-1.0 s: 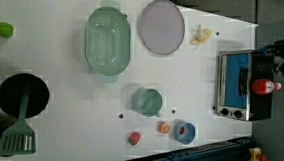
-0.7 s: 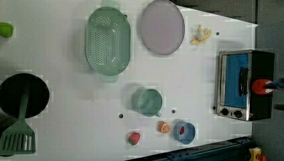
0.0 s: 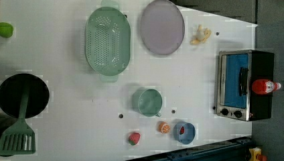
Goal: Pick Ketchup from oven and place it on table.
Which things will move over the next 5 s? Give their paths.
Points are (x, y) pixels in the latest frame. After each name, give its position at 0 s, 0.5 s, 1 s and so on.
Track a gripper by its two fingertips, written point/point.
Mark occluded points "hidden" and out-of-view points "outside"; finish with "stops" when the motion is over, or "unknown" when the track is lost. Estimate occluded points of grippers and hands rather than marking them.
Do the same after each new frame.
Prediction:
red ketchup bottle: (265, 87) (265, 87) (265, 87) (266, 85) (268, 87) (279, 83) (268, 73) (257, 63) (213, 78) (199, 81) (193, 81)
black robot gripper: outside (281, 84)/(283, 103) (272, 75)/(272, 95) (261, 73)/(260, 93) (269, 78)/(268, 94) (278, 75)/(277, 91) (262, 65)/(266, 82) (246, 54)/(256, 73) (203, 71)/(215, 86) (191, 75)/(201, 88) (183, 77)/(193, 90)

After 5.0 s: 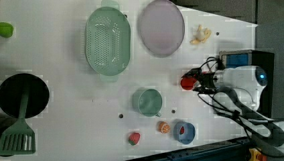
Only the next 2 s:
black robot gripper: (183, 76)/(193, 89) (183, 79)/(193, 92) (219, 66)/(229, 82) (259, 52)/(265, 73) outside

